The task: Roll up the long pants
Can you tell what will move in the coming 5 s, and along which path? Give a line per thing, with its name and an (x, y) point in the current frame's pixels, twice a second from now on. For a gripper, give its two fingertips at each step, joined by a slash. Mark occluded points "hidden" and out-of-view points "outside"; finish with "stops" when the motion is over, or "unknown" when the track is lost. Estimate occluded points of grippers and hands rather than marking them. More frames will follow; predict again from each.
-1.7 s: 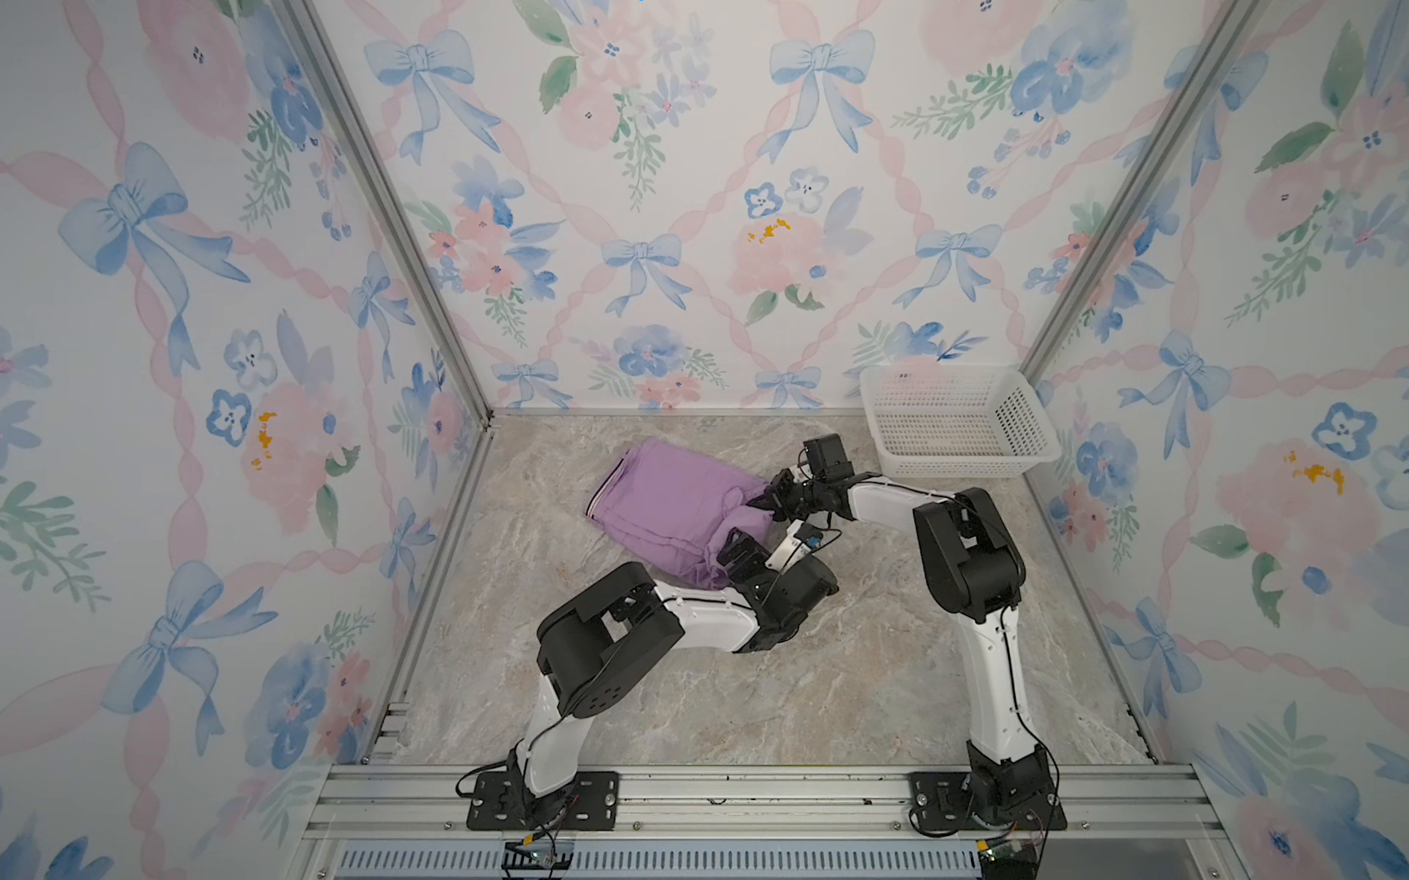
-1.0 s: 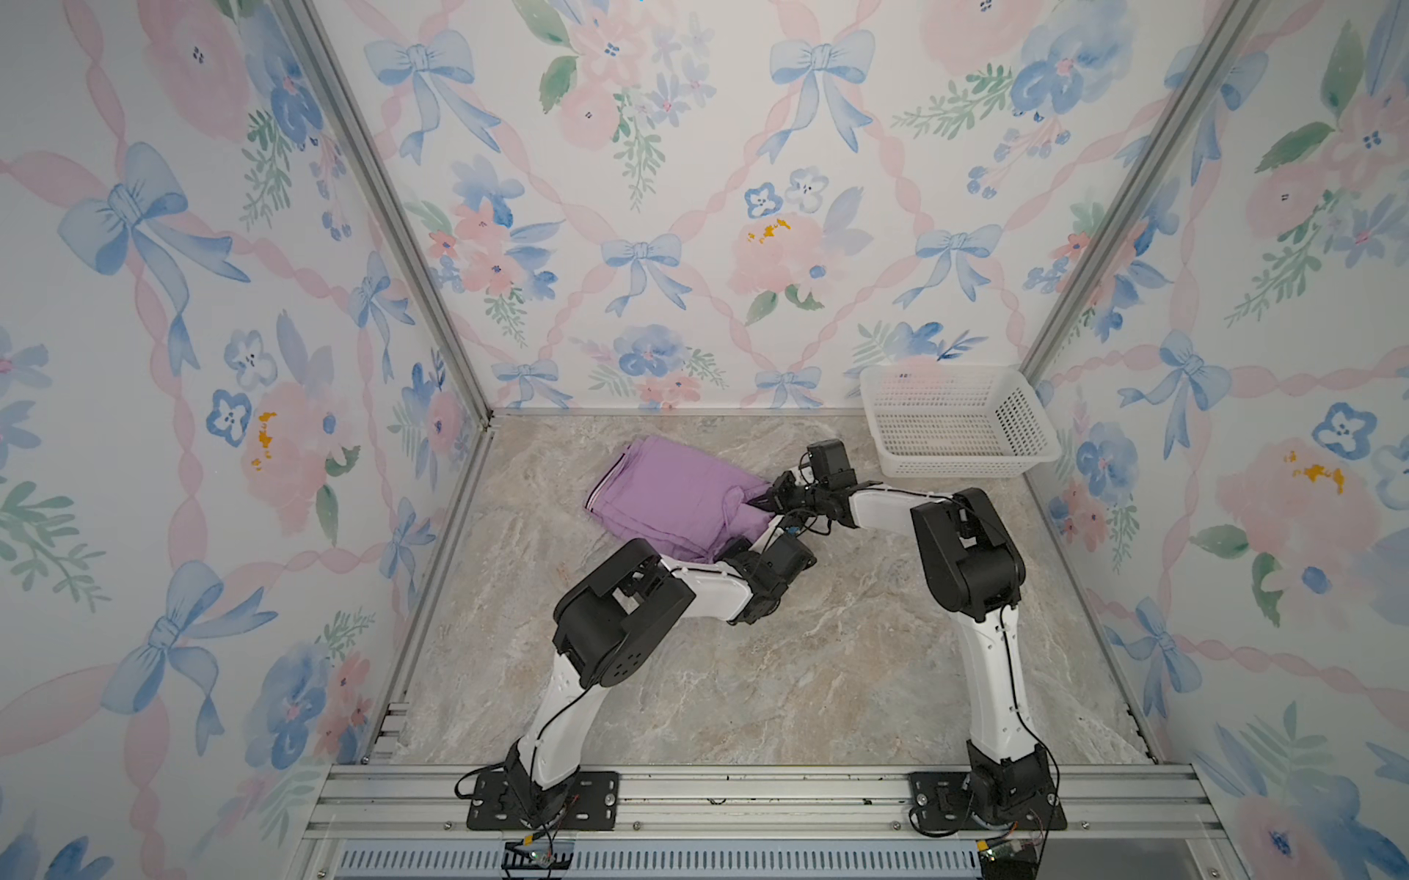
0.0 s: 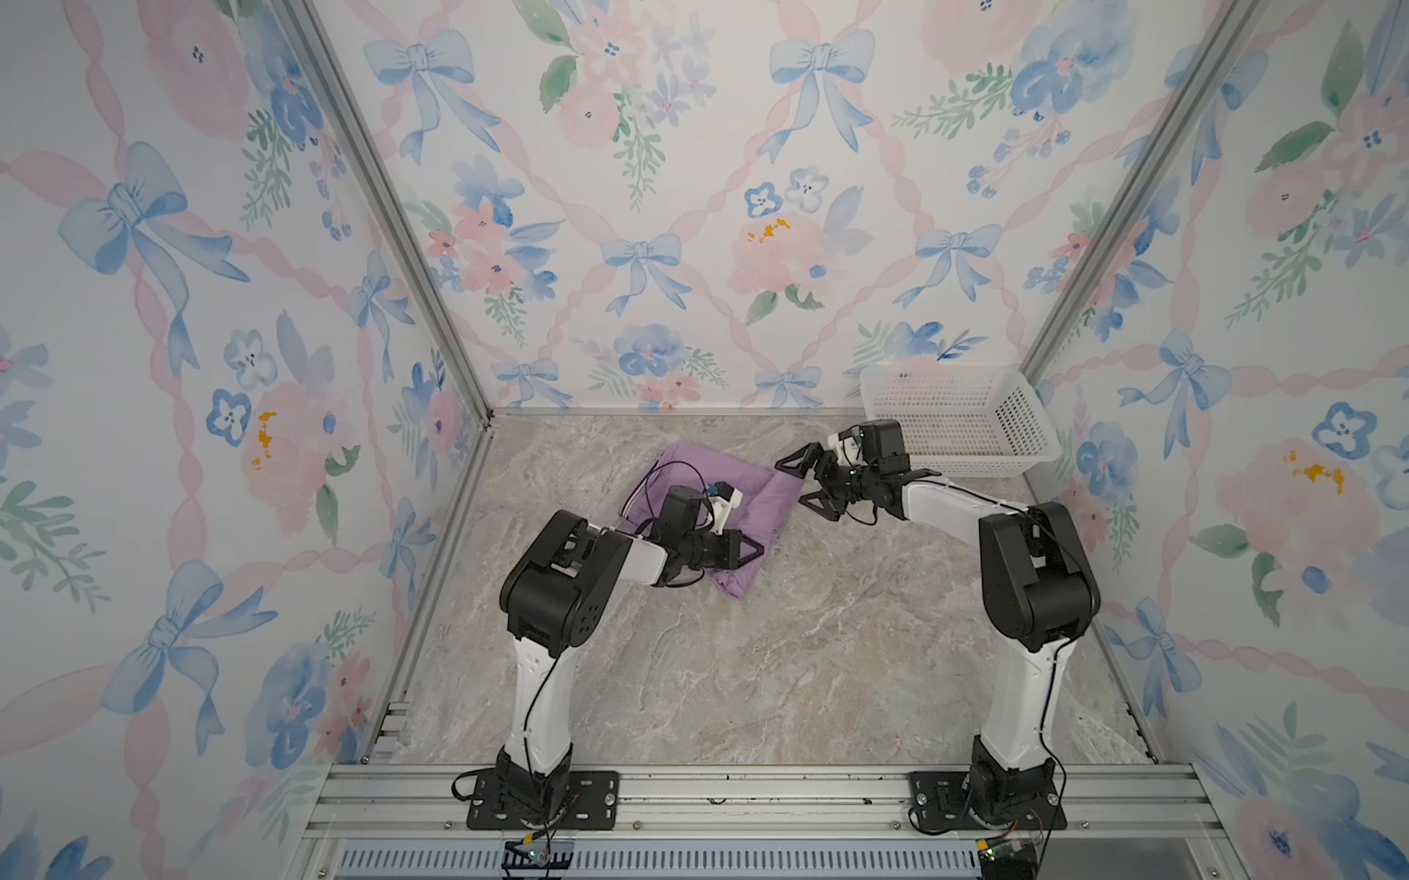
purple long pants: (711, 508) (708, 508) (705, 511) (706, 513) (707, 511) (707, 510) (706, 507) (724, 502) (743, 506) stops
robot's left gripper: (759, 553)/(763, 553) (753, 551)/(756, 550) (754, 546)/(756, 545) (736, 542)/(760, 534) (762, 534)/(805, 567) (739, 535)/(772, 567) (745, 543)/(746, 545) (755, 532)/(759, 534) stops
robot's right gripper: (777, 466)/(799, 498) (764, 486)/(789, 516) (743, 489)/(761, 510) (760, 509)/(762, 512) (760, 508)/(762, 511) (759, 503)/(761, 506) (757, 502)/(759, 505) (752, 477)/(768, 512) (768, 472)/(788, 506) (767, 484)/(788, 517) (764, 491)/(774, 507)

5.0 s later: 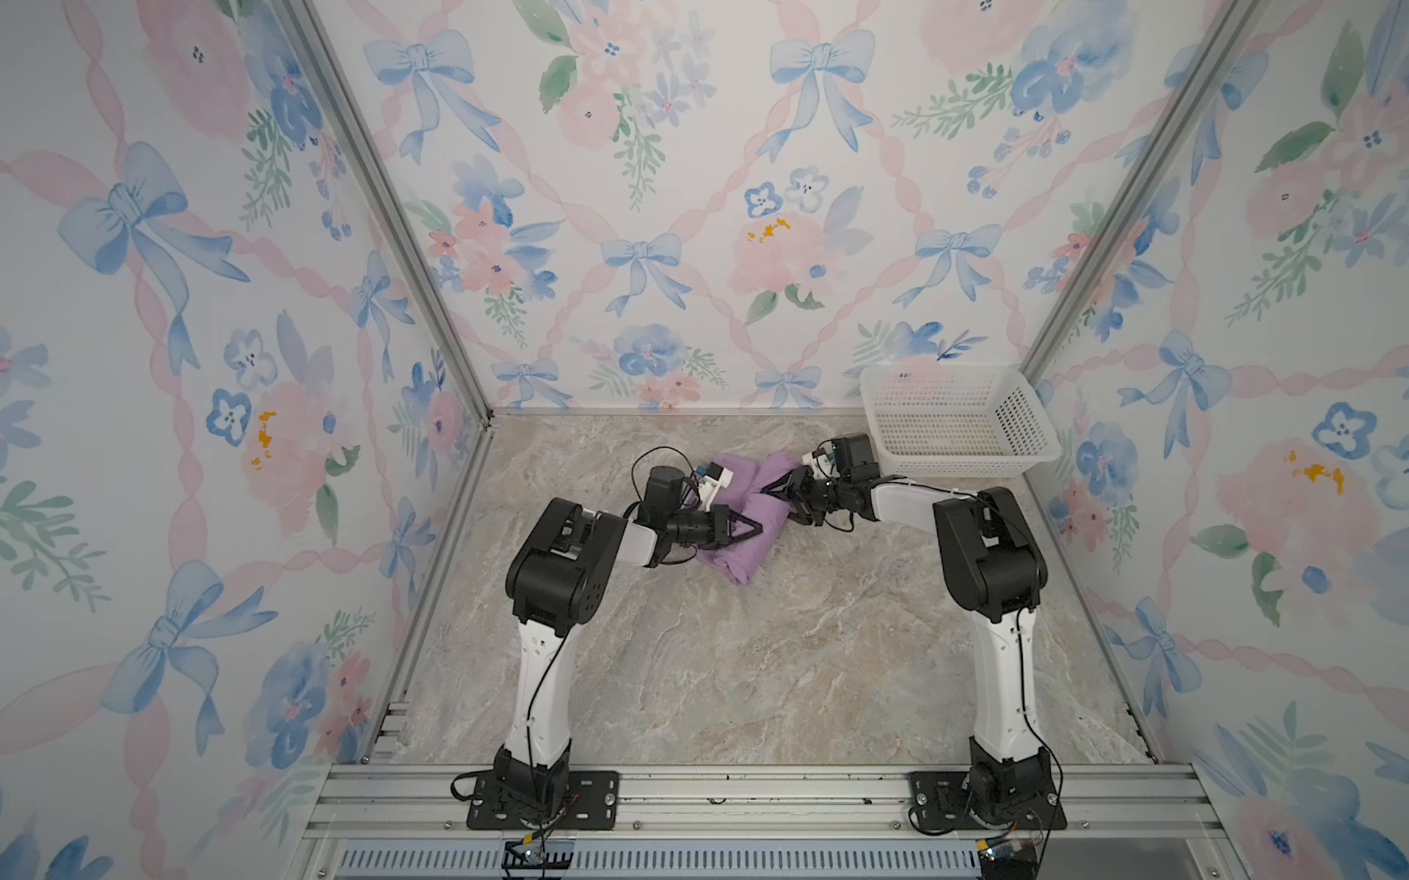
purple long pants: (744, 513) (744, 514) (742, 511) (738, 509) (734, 506) (731, 502) (752, 502) (772, 500) (767, 497) (757, 497) (748, 497)
robot's left gripper: (759, 533)/(761, 532) (723, 509)/(755, 507) (768, 528)/(807, 562) (743, 524)/(771, 555) (734, 514)/(759, 545) (743, 531)/(746, 536) (764, 516)/(771, 519) (769, 527)/(773, 526) (765, 526)/(768, 523) (758, 519)/(759, 515) (757, 518)/(757, 513)
robot's right gripper: (764, 491)/(774, 507) (772, 499)/(774, 501) (774, 495)/(775, 498) (771, 491)/(773, 494) (767, 494)/(769, 497) (765, 494)/(766, 497) (785, 455)/(796, 491) (794, 458)/(808, 491) (781, 479)/(800, 511) (753, 484)/(772, 515) (742, 484)/(747, 493)

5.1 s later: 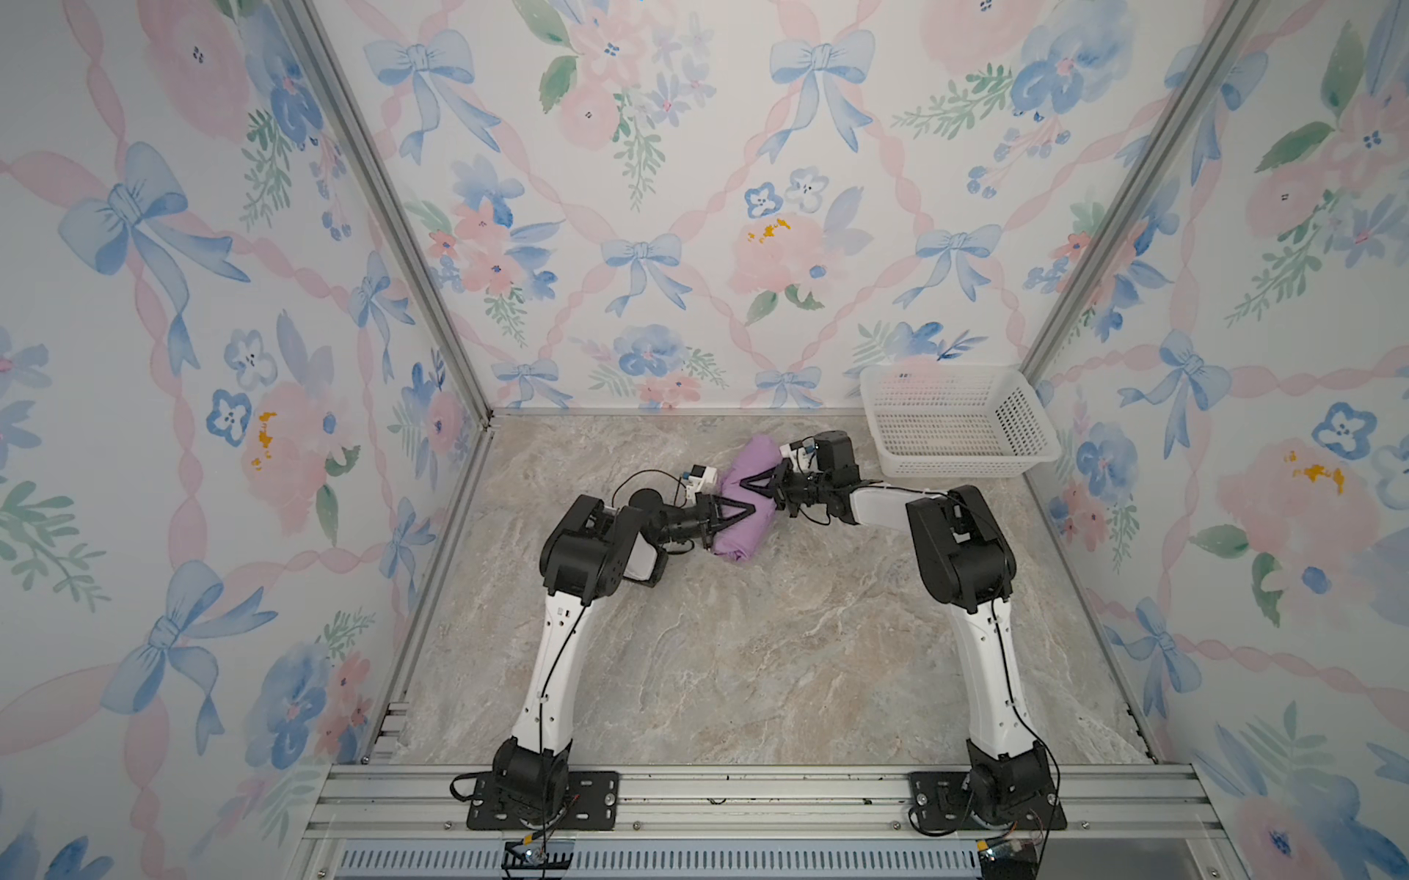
purple long pants: (746, 497) (835, 448) (924, 398) (951, 385) (929, 396) (933, 409) stops
robot's left gripper: (756, 519)/(756, 512) (667, 386)/(708, 377) (642, 499)/(691, 497) (645, 490)/(693, 489) (647, 487)/(695, 487) (645, 487)/(694, 487) (643, 486)/(691, 485) (646, 482)/(693, 481) (648, 483)/(695, 482) (648, 481)/(695, 480) (616, 395)/(673, 398)
robot's right gripper: (744, 484)/(746, 488) (903, 354)/(901, 360) (967, 366)/(964, 372) (956, 373)/(953, 379) (956, 355)/(938, 394) (959, 368)/(941, 409) (970, 367)/(945, 409) (959, 381)/(935, 421) (963, 385)/(936, 424) (969, 378)/(940, 419) (1013, 322)/(988, 370)

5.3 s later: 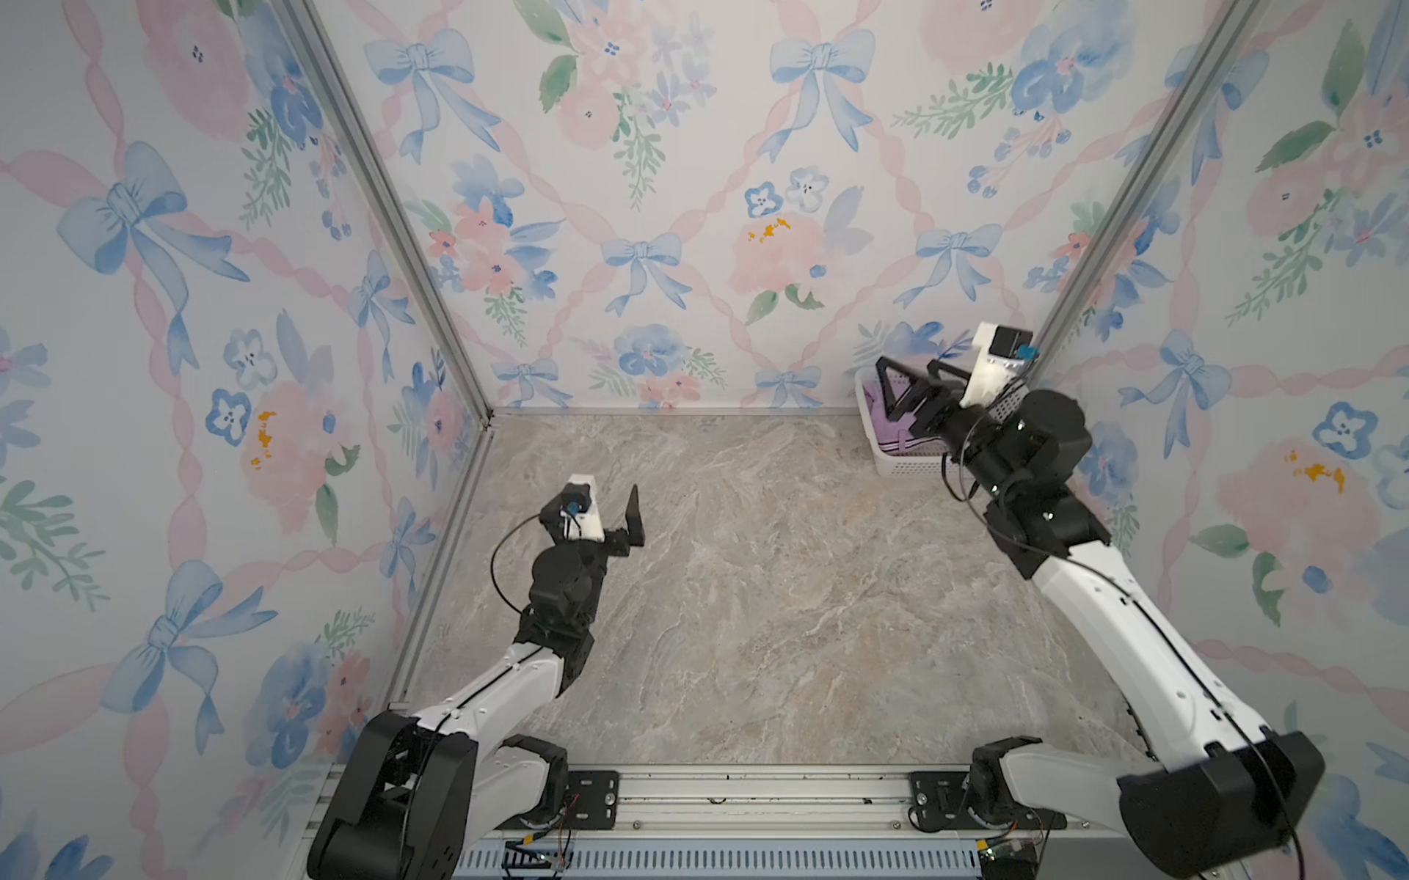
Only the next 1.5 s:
robot's left gripper: (575, 483)/(636, 487) (526, 518)/(586, 509) (548, 542)/(602, 537) (550, 537)/(606, 533)
robot's right gripper: (885, 363)/(931, 368) (910, 534)/(966, 537) stops

